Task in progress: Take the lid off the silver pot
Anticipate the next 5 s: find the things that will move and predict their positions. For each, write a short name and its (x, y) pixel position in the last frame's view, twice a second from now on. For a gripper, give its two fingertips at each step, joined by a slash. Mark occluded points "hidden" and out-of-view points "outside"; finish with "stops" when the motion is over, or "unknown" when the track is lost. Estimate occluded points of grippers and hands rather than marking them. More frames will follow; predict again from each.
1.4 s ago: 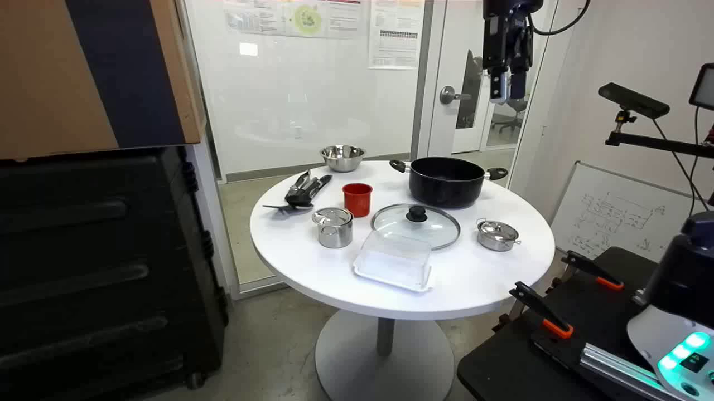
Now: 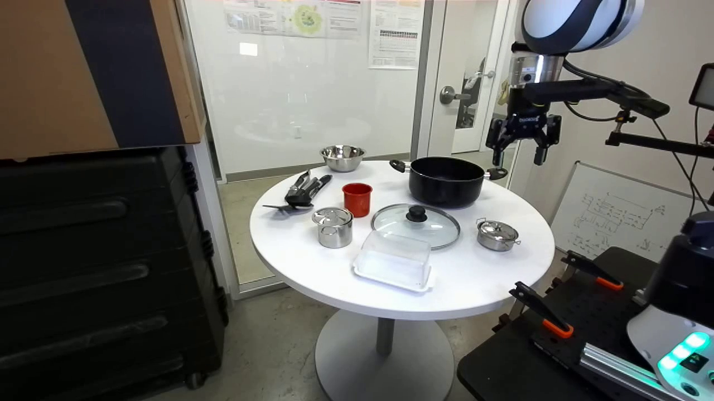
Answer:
gripper: (536, 164)/(499, 167) (535, 165)/(498, 167) (533, 179)/(495, 173) (531, 195)/(494, 187) (532, 209)/(495, 202) (528, 219)/(493, 212) (518, 223)/(486, 216) (514, 227)/(482, 220) (503, 227)/(487, 224) (493, 224)/(493, 224) (496, 225)/(490, 224)

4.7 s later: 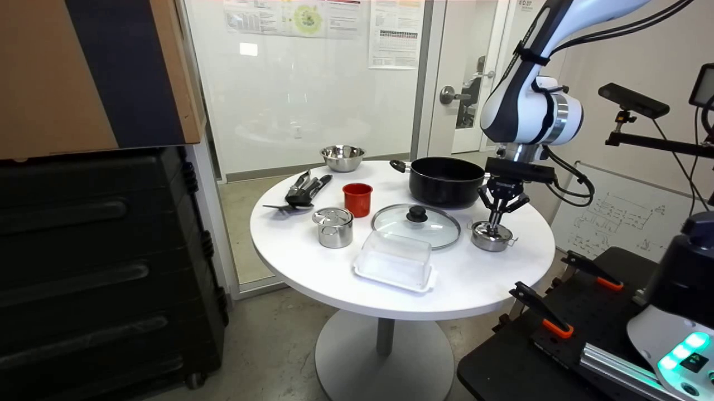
small silver lid: (492, 231) (492, 231) (492, 231) (490, 230) (488, 230) (489, 216) (498, 174) (509, 183) (506, 196) (502, 210) (499, 222)
gripper: (493, 224)/(493, 224) (499, 226)/(485, 223) (508, 228)/(475, 221) (502, 230)/(478, 225) (491, 227)/(484, 226) (492, 219)/(485, 217) (504, 171)/(497, 169) (515, 179)/(509, 176) (513, 201)/(507, 199) (506, 213)/(500, 211) (503, 219)/(497, 217)

